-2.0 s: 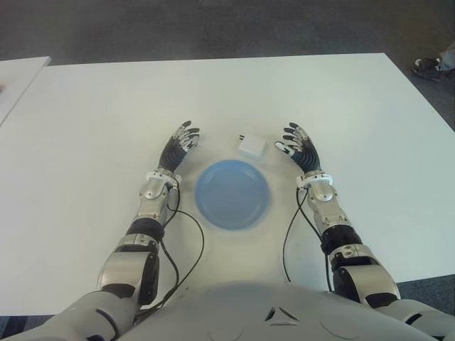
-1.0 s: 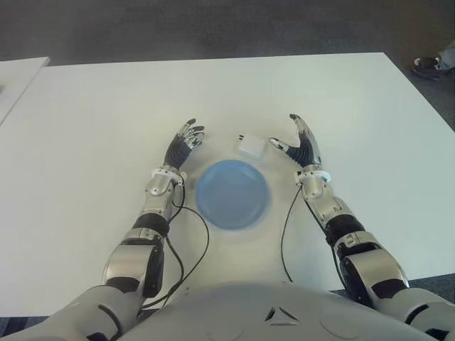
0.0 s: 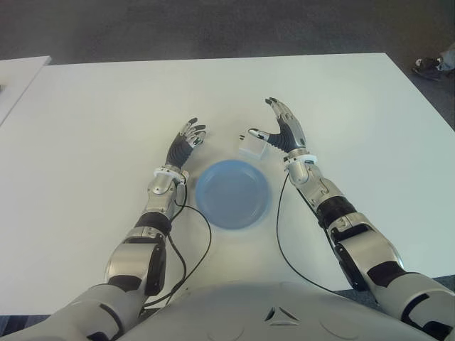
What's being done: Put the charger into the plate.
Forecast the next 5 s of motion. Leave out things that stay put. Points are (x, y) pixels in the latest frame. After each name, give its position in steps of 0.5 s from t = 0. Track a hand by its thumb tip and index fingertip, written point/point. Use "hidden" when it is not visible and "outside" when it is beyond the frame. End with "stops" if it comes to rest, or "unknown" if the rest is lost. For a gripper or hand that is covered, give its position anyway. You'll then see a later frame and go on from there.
left robot hand: (204, 133)/(196, 119) (205, 132)/(197, 119) (205, 132)/(198, 119) (204, 131)/(197, 118) (203, 131)/(195, 119) (199, 131)/(192, 119) (196, 131)/(189, 119) (193, 130)/(188, 119) (191, 130)/(187, 120) stops
right robot hand: (249, 131)/(266, 100) (237, 138)/(249, 109) (230, 141)/(240, 114) (227, 143)/(237, 117) (226, 145)/(236, 119) (231, 148)/(241, 122) (236, 151)/(246, 124) (241, 152)/(252, 124) (242, 151)/(254, 124) stops

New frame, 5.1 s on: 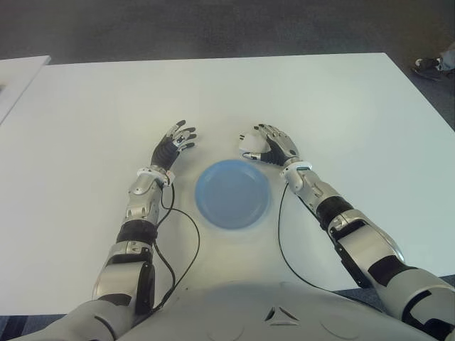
white charger: (252, 146) (252, 146) (252, 146) (252, 146) (252, 146) (252, 146) (252, 146) (252, 143) (252, 142) (257, 135) (263, 115)
right robot hand: (243, 155)/(255, 127) (243, 157)/(253, 129) (244, 159)/(253, 130) (246, 160)/(253, 132) (247, 161)/(253, 133) (248, 161)/(254, 133) (246, 160)/(257, 133) (244, 158)/(257, 132) (245, 157)/(257, 131) (249, 150)/(262, 124) (254, 131)/(269, 101)

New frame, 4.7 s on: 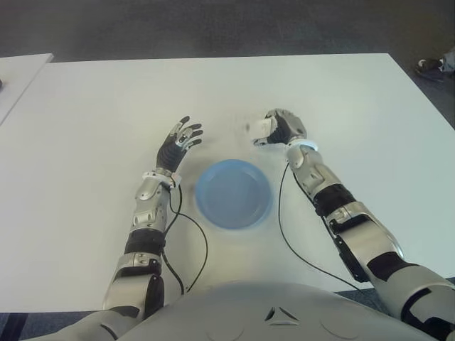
white charger: (261, 129) (264, 106) (268, 107) (266, 137) (263, 164) (258, 175) (251, 180) (243, 178) (237, 175) (227, 192) (222, 192)
right robot hand: (253, 143)/(266, 117) (254, 123)/(272, 90) (257, 127)/(274, 87) (257, 158)/(270, 118) (257, 185)/(265, 145) (252, 195)/(260, 157) (246, 199)/(253, 162) (238, 197)/(246, 161) (232, 193)/(240, 158) (224, 196)/(225, 153) (230, 192)/(229, 146)

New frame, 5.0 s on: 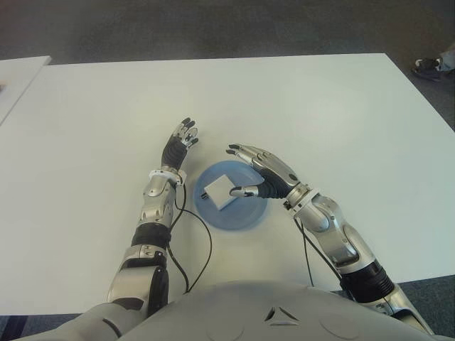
right robot hand: (230, 192)/(229, 146) (241, 186)/(238, 139) (268, 157)/(274, 118) (269, 151)/(280, 120) (270, 145)/(284, 121) (272, 143)/(284, 120) (273, 140)/(284, 120) stops

